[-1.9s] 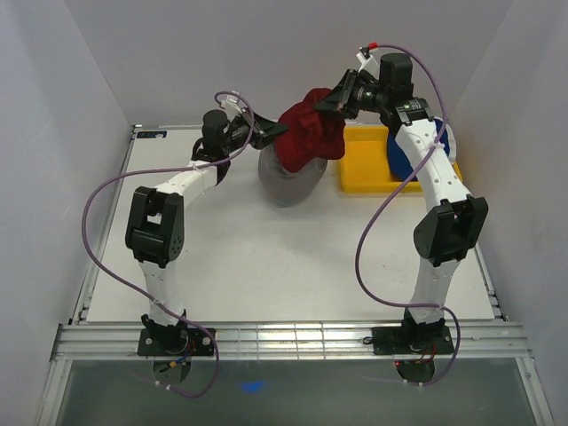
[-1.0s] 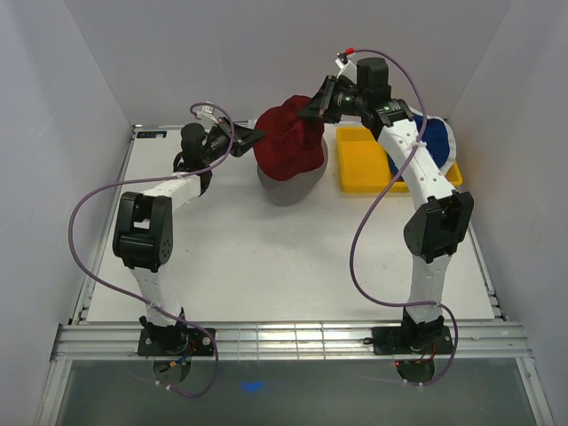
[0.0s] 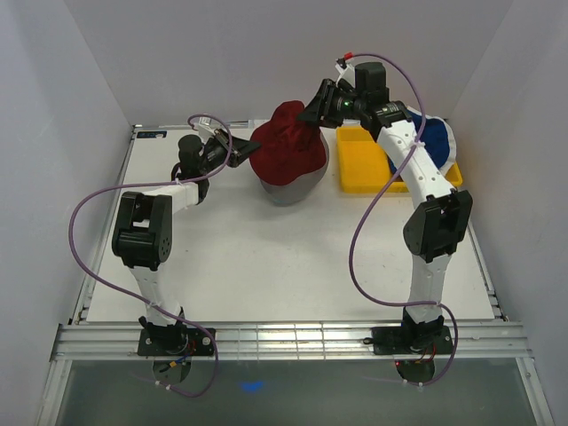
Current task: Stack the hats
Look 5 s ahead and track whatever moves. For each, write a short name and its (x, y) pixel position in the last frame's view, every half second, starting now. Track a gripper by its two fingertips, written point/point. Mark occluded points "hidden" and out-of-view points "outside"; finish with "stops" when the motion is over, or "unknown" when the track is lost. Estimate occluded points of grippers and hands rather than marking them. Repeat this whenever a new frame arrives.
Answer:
robot's left gripper: (259, 144)/(259, 144) (259, 147)/(259, 146) (259, 149)/(259, 147) (259, 150)/(259, 148) (259, 150)/(259, 149) (259, 150)/(259, 149) (259, 151)/(259, 150) (259, 152)/(259, 150) (254, 155)/(255, 153) (253, 155)/(253, 155) (253, 149)/(254, 146)
robot's right gripper: (298, 117)/(305, 120) (341, 136)/(347, 141) (330, 151)/(334, 156) (327, 148)/(329, 155) (324, 144)/(326, 151) (322, 148)/(323, 155) (321, 145)/(322, 151) (321, 149)/(321, 149) (325, 158)/(325, 158) stops

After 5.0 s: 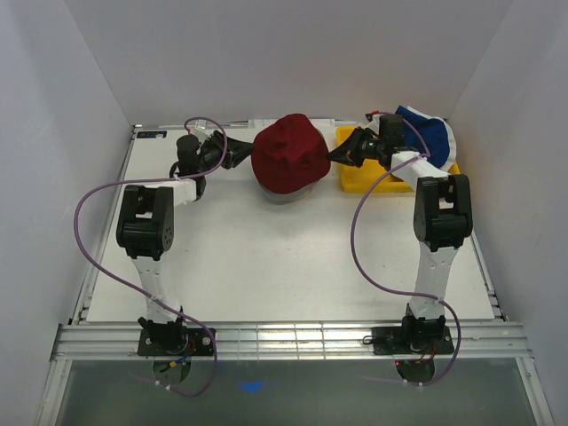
robot's left gripper: (253, 149)/(254, 145) (256, 145)/(256, 145) (259, 152)/(259, 152) (255, 162)/(255, 162) (251, 163)/(251, 163) (251, 163)/(251, 163) (252, 161)/(252, 161) (236, 175)/(242, 166) (237, 163)/(242, 153) (254, 148)/(260, 138) (266, 152)/(266, 152)
robot's right gripper: (327, 157)/(327, 157) (325, 155)/(325, 155) (324, 154)/(324, 154) (325, 155)/(325, 155) (326, 160)/(326, 160) (327, 161)/(327, 161) (325, 166)/(325, 166) (327, 180)/(327, 180) (328, 180)/(328, 180) (329, 166)/(329, 166) (327, 168)/(327, 168)

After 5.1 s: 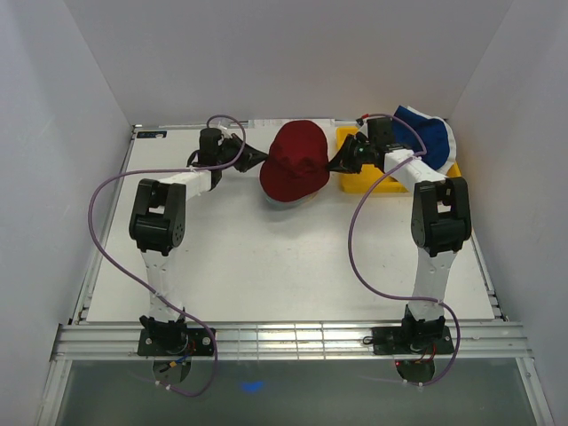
blue bucket hat: (418, 145) (418, 145) (418, 145) (418, 145) (418, 145) (418, 145) (418, 145) (415, 145) (414, 136) (408, 95) (401, 97)
robot's left gripper: (268, 156)/(268, 156) (267, 161)/(267, 161) (261, 163)/(261, 163) (249, 163)/(255, 156) (244, 140)/(251, 132) (254, 148)/(261, 140) (255, 147)/(261, 140) (254, 149)/(260, 142) (254, 146)/(261, 138) (265, 124)/(271, 116) (317, 129)/(321, 121)
robot's right gripper: (327, 168)/(327, 168) (326, 166)/(327, 167) (326, 159)/(331, 162) (331, 153)/(338, 157) (394, 127)/(403, 134) (437, 137)/(450, 149) (430, 146)/(442, 156) (429, 155)/(429, 155) (427, 132)/(427, 132) (431, 75)/(431, 75) (415, 65)/(415, 65)

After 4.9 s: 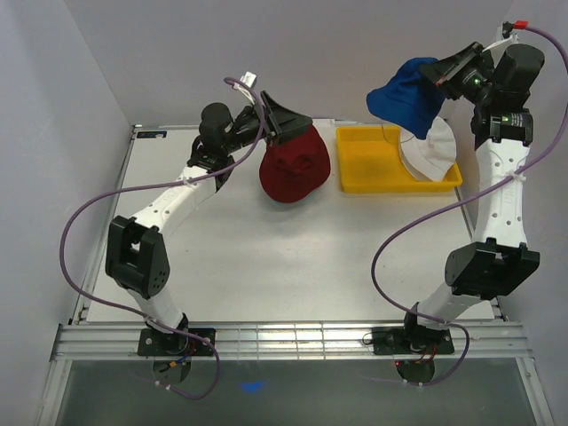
blue bucket hat: (407, 96) (384, 100) (363, 105) (353, 106) (342, 113) (322, 119) (305, 126) (297, 136) (297, 143) (295, 147) (294, 148)
robot's left gripper: (306, 126)/(310, 118) (332, 129)/(334, 118) (327, 116)/(326, 105) (328, 104)/(328, 103) (322, 93)/(322, 93) (301, 109)/(301, 109) (284, 119)/(284, 119) (274, 134)/(274, 134) (263, 143)/(261, 139) (263, 144)/(261, 140) (261, 148)/(261, 148)
robot's right gripper: (420, 66)/(420, 66) (399, 66)/(399, 66) (373, 74)/(373, 74) (363, 79)/(363, 79) (355, 86)/(355, 86) (328, 95)/(328, 95) (306, 98)/(306, 98) (295, 114)/(295, 114) (293, 119)/(293, 119) (287, 125)/(287, 125) (286, 130)/(286, 130)

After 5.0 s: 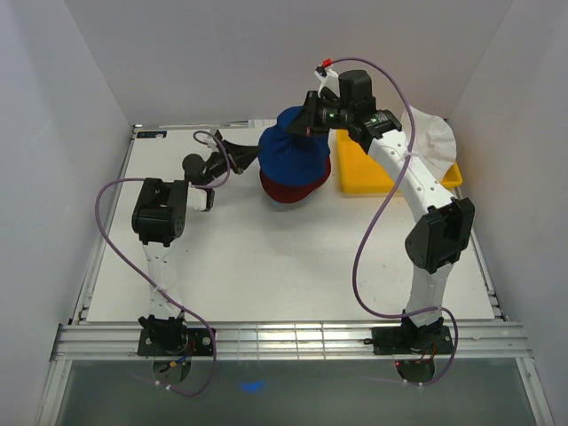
robot's right gripper: (286, 130)/(286, 130) (282, 133)/(286, 133) (287, 131)/(297, 131) (338, 129)/(346, 134) (333, 147)/(337, 156) (333, 141)/(335, 152) (332, 142)/(334, 153) (325, 141)/(327, 151) (327, 137)/(326, 147) (328, 142)/(327, 147) (327, 146)/(327, 147)

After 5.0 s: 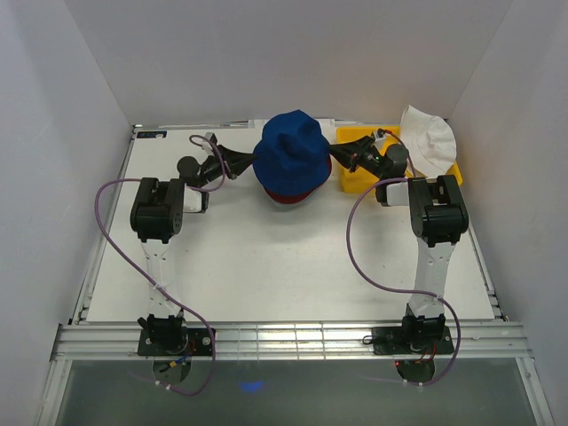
dark red bucket hat: (295, 162) (294, 162) (294, 162) (294, 162) (293, 163) (292, 163) (289, 164) (285, 164) (282, 163) stops
blue bucket hat: (291, 154) (292, 155) (293, 157) (294, 159) (293, 160) (292, 160) (285, 159) (283, 158) stops
robot's left gripper: (256, 156)/(256, 156) (256, 154)/(256, 154) (257, 158)/(257, 158) (258, 164)/(258, 164) (258, 162)/(258, 162) (258, 163)/(258, 163) (251, 173)/(251, 173) (250, 167)/(250, 167) (247, 159)/(247, 159) (245, 165)/(245, 165) (245, 170)/(245, 170)
robot's right gripper: (327, 146)/(327, 147) (329, 147)/(329, 147) (328, 150)/(328, 150) (330, 151)/(330, 151) (328, 155)/(328, 155) (327, 158)/(327, 158) (332, 172)/(332, 172) (334, 164)/(337, 167) (331, 151)/(338, 158) (315, 171)/(323, 180) (313, 169)/(319, 179)

